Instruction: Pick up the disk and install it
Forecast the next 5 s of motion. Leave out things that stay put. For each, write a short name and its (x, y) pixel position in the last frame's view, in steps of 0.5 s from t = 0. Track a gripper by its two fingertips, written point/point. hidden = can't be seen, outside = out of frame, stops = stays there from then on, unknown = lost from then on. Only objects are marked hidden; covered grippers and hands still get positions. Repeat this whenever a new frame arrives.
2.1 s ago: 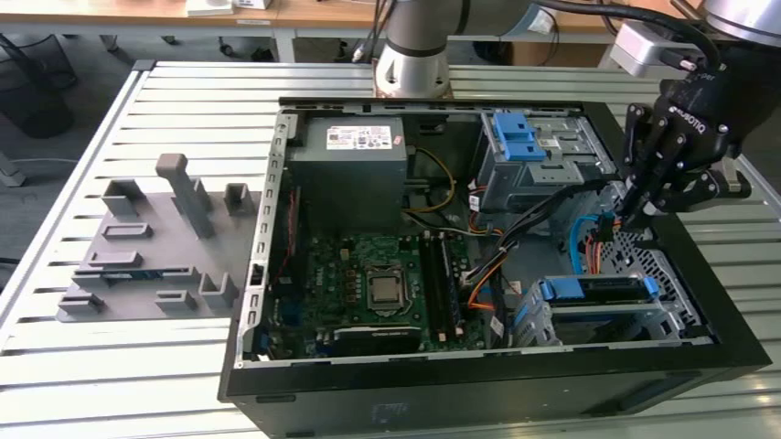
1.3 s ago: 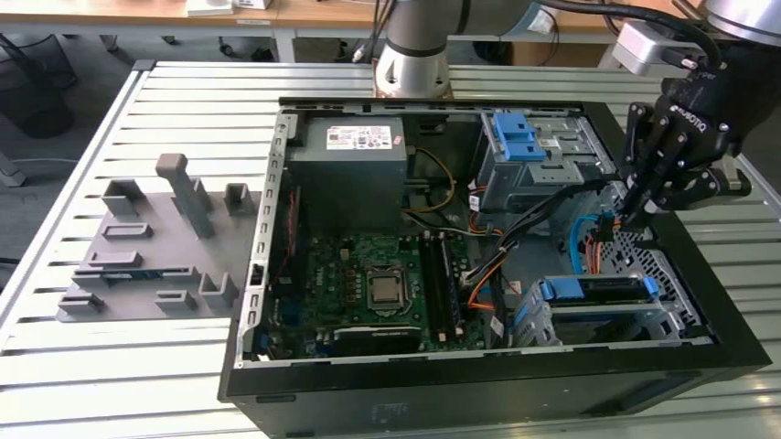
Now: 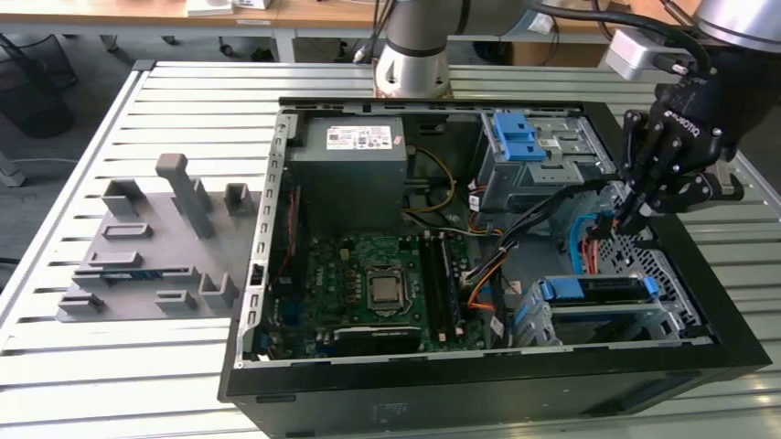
black SATA power connector: (624, 228) (622, 231) (621, 234) (620, 237) (619, 240) (620, 242) (620, 245) (621, 248) (622, 252) (623, 257) (624, 262)
gripper: (629, 221)/(632, 225) (628, 223)/(631, 228) (628, 228)/(631, 233) (626, 229)/(629, 234) (625, 234)/(628, 240) (627, 241)/(630, 246) (626, 241)/(629, 246) (626, 241)/(629, 246) (627, 244)/(630, 249) (629, 252)/(632, 257) (629, 256)/(632, 262)

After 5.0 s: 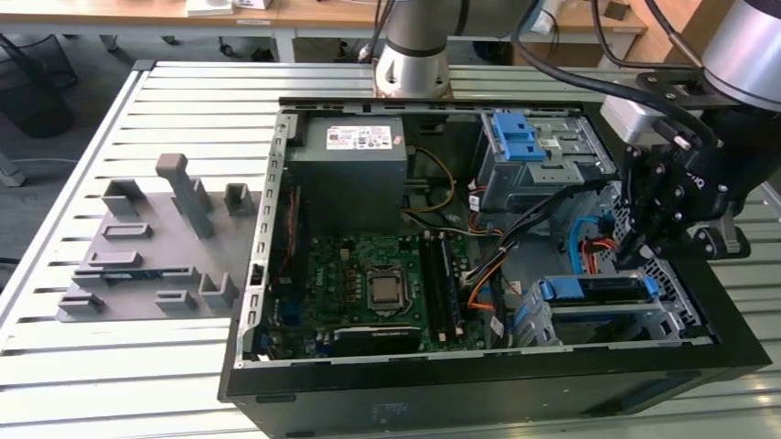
black SATA power connector: (624, 262) (623, 265) (622, 269) (621, 272) (620, 275) stops
gripper: (629, 256)/(632, 262) (628, 261)/(632, 267) (627, 262)/(631, 268) (625, 265)/(628, 271) (624, 267)/(627, 272) stops

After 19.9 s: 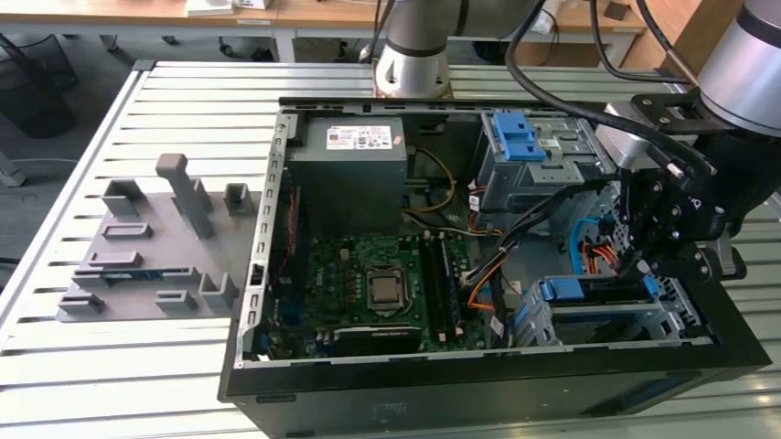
gripper: (628, 271)/(631, 276) (628, 271)/(631, 276) (628, 271)/(631, 276) (626, 271)/(629, 276) (631, 264)/(634, 269) (622, 262)/(625, 267) (609, 261)/(612, 266) (614, 253)/(616, 258) (612, 246)/(615, 250) (611, 238)/(614, 243) (610, 228)/(612, 233)

